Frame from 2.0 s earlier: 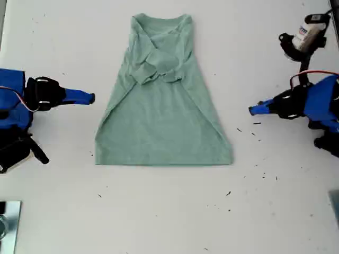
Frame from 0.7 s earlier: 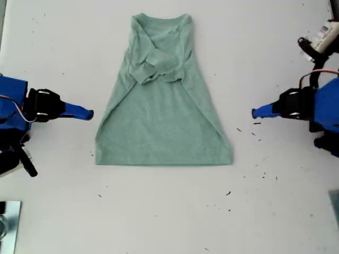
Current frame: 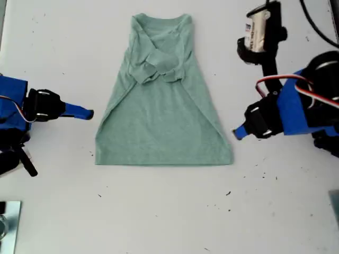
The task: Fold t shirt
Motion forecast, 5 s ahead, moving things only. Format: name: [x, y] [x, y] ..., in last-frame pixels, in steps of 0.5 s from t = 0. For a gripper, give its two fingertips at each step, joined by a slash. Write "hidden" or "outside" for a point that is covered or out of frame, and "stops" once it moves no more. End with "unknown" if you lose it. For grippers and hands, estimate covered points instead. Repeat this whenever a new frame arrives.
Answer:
mint green t-shirt: [163, 101] [163, 101] [174, 106] [175, 105] [171, 103] [171, 103] [171, 103] [171, 103] [171, 103] [168, 103] [160, 106]
robot's left gripper: [92, 118]/[92, 118] [92, 118]/[92, 118] [92, 118]/[92, 118] [92, 118]/[92, 118] [92, 118]/[92, 118] [92, 117]/[92, 117] [92, 117]/[92, 117] [95, 146]/[95, 146] [113, 149]/[130, 151] [122, 147]/[129, 148] [122, 141]/[123, 141]
robot's right gripper: [250, 127]/[242, 130] [243, 131]/[222, 139] [231, 131]/[230, 132] [223, 129]/[222, 129] [189, 139]/[171, 145] [246, 115]/[241, 117] [261, 119]/[260, 119] stops

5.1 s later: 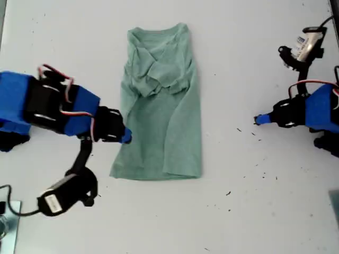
mint green t-shirt: [159, 106] [168, 105] [166, 102] [166, 102] [166, 102] [166, 102] [166, 102] [166, 102] [164, 116] [160, 122] [158, 99]
robot's left gripper: [130, 141]/[131, 141] [172, 149]/[185, 152] [110, 130]/[111, 130] [87, 133]/[87, 133] [88, 136]/[88, 136] [121, 173]/[138, 177] [133, 173]/[150, 179] [149, 168]/[154, 170] [153, 177]/[153, 177] [147, 205]/[147, 206] [155, 108]/[155, 108]
robot's right gripper: [260, 119]/[259, 120] [260, 119]/[259, 120] [260, 120]/[259, 120] [260, 120]/[259, 120] [260, 125]/[260, 125] [218, 144]/[195, 155] [211, 151]/[188, 162] [201, 159]/[194, 162] [196, 164]/[195, 165] [190, 172]/[189, 173] [173, 80]/[172, 81]

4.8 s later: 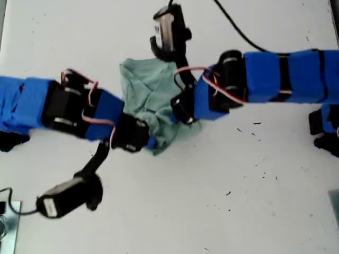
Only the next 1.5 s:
mint green t-shirt: [159, 102] [158, 95] [157, 92] [157, 92]
robot's left gripper: [155, 145]/[155, 145] [150, 94]/[166, 94] [83, 52]/[94, 41] [90, 99]/[92, 95]
robot's right gripper: [176, 112]/[174, 112] [175, 69]/[157, 76] [242, 40]/[231, 39] [251, 98]/[241, 98]

